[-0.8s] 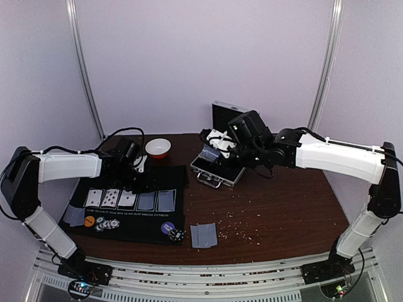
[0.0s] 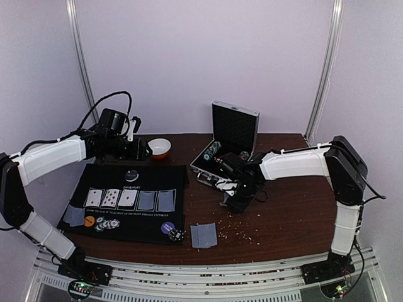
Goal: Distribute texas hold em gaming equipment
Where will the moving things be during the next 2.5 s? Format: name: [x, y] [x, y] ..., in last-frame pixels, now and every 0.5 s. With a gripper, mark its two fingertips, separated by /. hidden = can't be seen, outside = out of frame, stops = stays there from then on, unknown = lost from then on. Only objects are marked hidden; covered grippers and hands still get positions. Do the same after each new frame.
left gripper: [150, 155]/[152, 150] [145, 152]/[147, 147] [136, 145]/[139, 140] [105, 154]/[99, 151] [106, 167]/[98, 165] [108, 170]/[101, 168]
right gripper: [229, 208]/[227, 201] [232, 214]/[225, 204] [235, 192]/[225, 185] [289, 154]/[289, 142] [298, 181]/[302, 169] [299, 181]/[302, 168]

